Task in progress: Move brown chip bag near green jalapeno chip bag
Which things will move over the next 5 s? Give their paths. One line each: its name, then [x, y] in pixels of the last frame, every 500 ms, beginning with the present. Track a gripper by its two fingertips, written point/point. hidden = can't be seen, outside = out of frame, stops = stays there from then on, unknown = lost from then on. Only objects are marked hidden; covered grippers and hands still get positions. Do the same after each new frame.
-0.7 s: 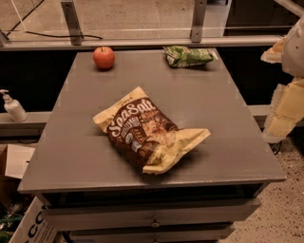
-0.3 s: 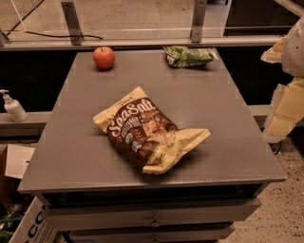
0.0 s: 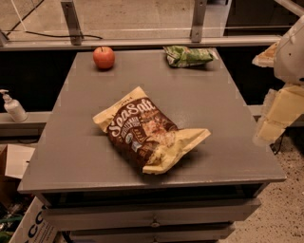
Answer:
brown chip bag: [146, 132] [146, 132] [146, 132] [146, 132] [146, 132] [147, 127] [161, 119] [185, 109] [206, 91] [220, 75] [226, 73]
robot gripper: [253, 62]/[259, 143] [226, 78]/[231, 153] [201, 95]/[206, 166] [177, 111]/[182, 180] [157, 122]/[161, 180] [159, 124]/[158, 164] [175, 115]/[173, 138] [199, 98]/[198, 109] [219, 77]/[217, 87] [232, 60]/[230, 71] [238, 59]/[237, 69]

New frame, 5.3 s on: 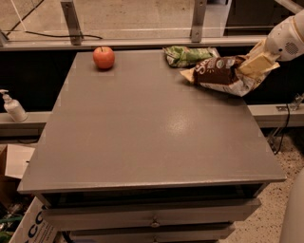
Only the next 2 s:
brown chip bag: [228, 75] [225, 76] [222, 77] [220, 78] [219, 78]
robot gripper: [241, 61]/[239, 71] [237, 65]/[235, 77] [233, 69]/[232, 84] [234, 68]/[234, 90] [248, 56]/[249, 97]

